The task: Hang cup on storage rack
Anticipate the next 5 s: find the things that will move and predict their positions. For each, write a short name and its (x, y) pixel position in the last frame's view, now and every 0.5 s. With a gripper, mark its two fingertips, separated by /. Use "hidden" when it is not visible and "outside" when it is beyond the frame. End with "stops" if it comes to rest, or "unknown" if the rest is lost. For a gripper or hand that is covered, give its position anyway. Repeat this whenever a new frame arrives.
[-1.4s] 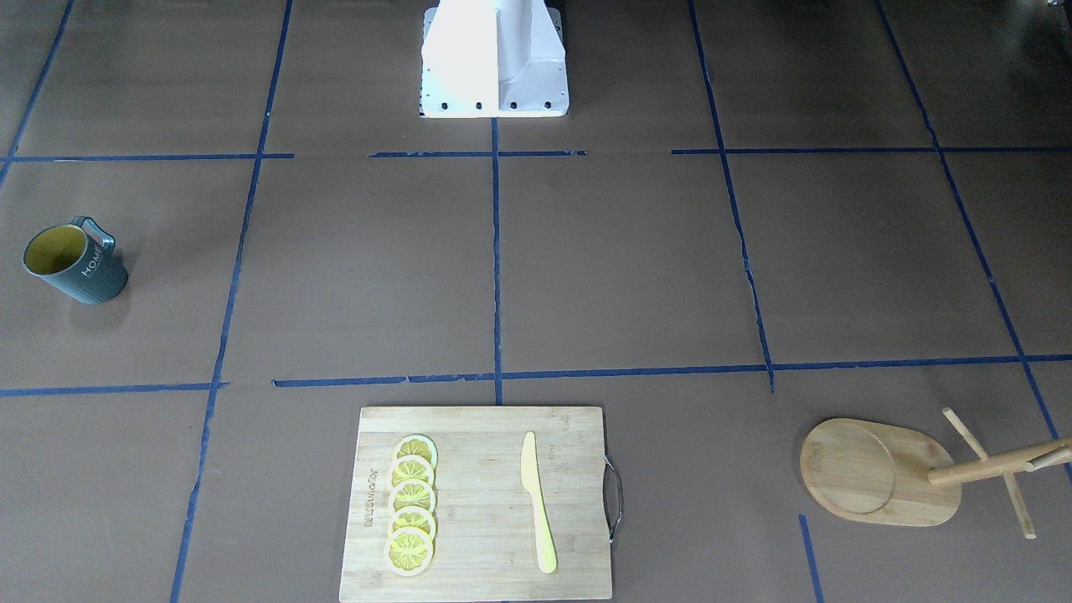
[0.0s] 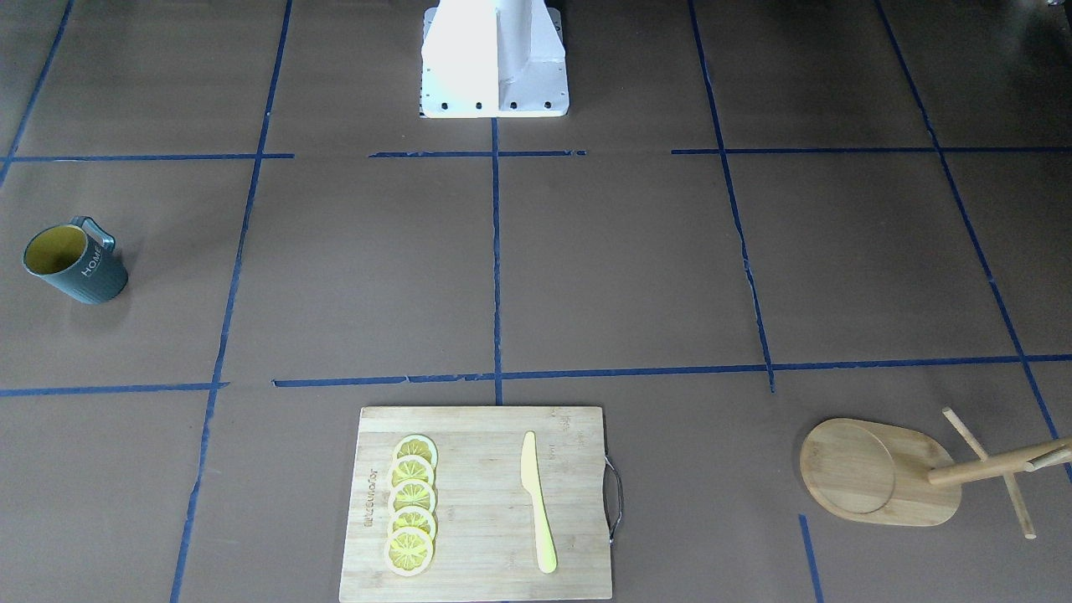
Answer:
blue mug with yellow interior: (77, 261) (77, 261) (77, 261) (77, 261) (77, 261) (113, 261) (249, 260) (386, 260) (453, 267) (492, 276) (491, 275)
robot's right gripper: outside outside (22, 218)/outside (52, 235)/outside (51, 250)/(5, 258) (52, 255)/(47, 256) (176, 259)/(173, 259) (343, 254)/(340, 255) (443, 261)/(440, 261) (461, 264)/(458, 264) (468, 265)/(452, 263)

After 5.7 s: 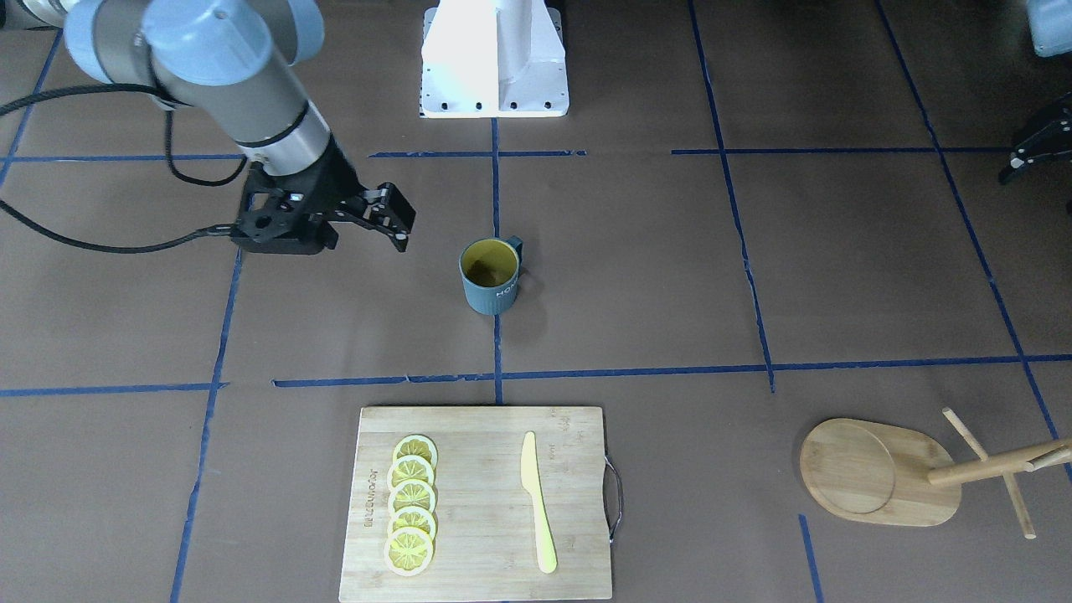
robot's left gripper: outside/(1011, 179) (892, 237)/(838, 197) (710, 245)/(659, 205) (601, 234)/(552, 197) (553, 218)/(509, 184) (543, 230)/(501, 197) (543, 252)/(503, 222) (540, 273)/(503, 240) (529, 272)/(497, 242) (522, 268)/(497, 244) (512, 259)/(503, 251)
robot's right gripper: (411, 239)/(347, 236) (208, 242)/(140, 244) (11, 248)/outside outside stops

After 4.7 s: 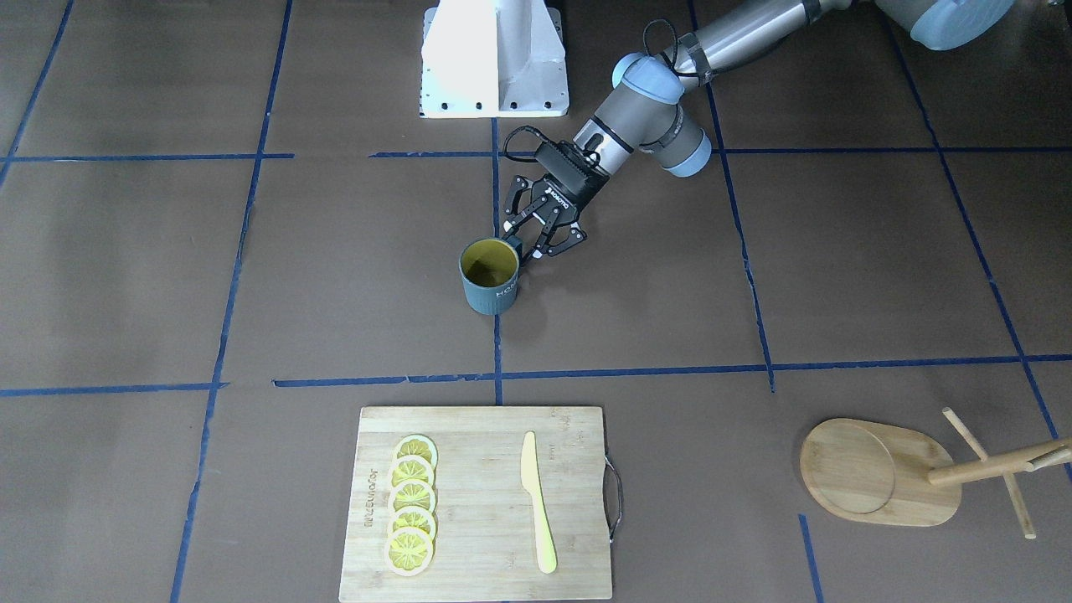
blue mug with yellow interior: (491, 275) (503, 285) (519, 298) (620, 369) (701, 402) (784, 430) (870, 455) (936, 474) (991, 485) (1005, 466) (1007, 464)
robot's left gripper: (517, 263)/(501, 248) (510, 257)/(501, 249) (538, 287)/(527, 278) (604, 333)/(591, 325) (685, 367)/(675, 361) (752, 382)/(751, 380) (855, 410)/(865, 411) (957, 436)/(976, 440) (982, 432)/(1005, 436) (995, 419)/(1017, 424) (995, 419)/(1017, 424)

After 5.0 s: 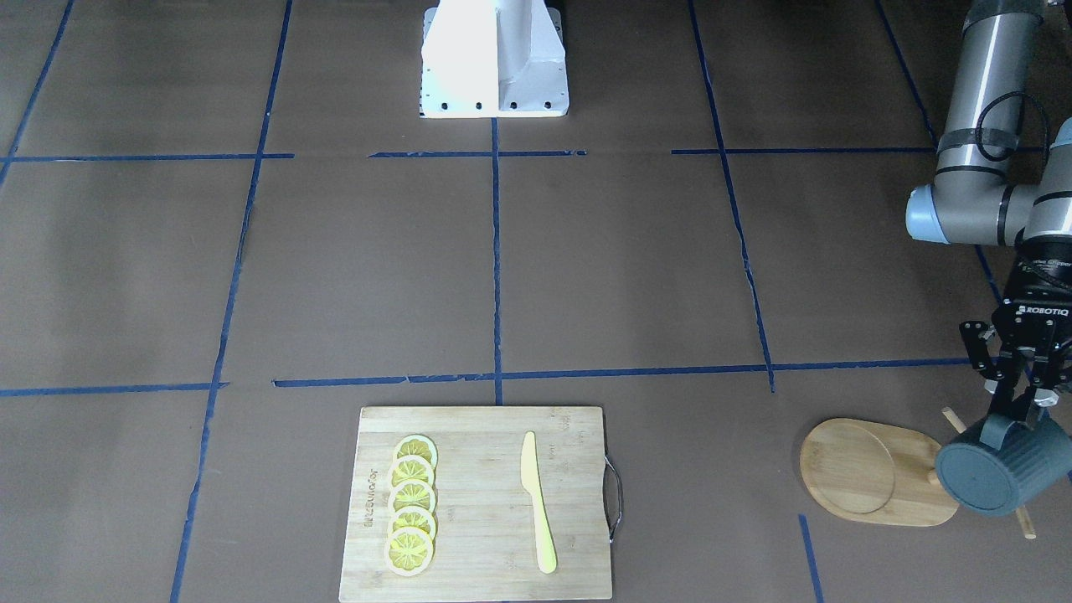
robot's left gripper: (995, 419)/(1017, 424) (995, 419)/(1017, 423) (994, 413)/(1022, 418) (967, 388)/(1059, 405) (963, 332)/(1019, 330) (1052, 316)/(1056, 295) outside/(1070, 321) outside outside outside outside

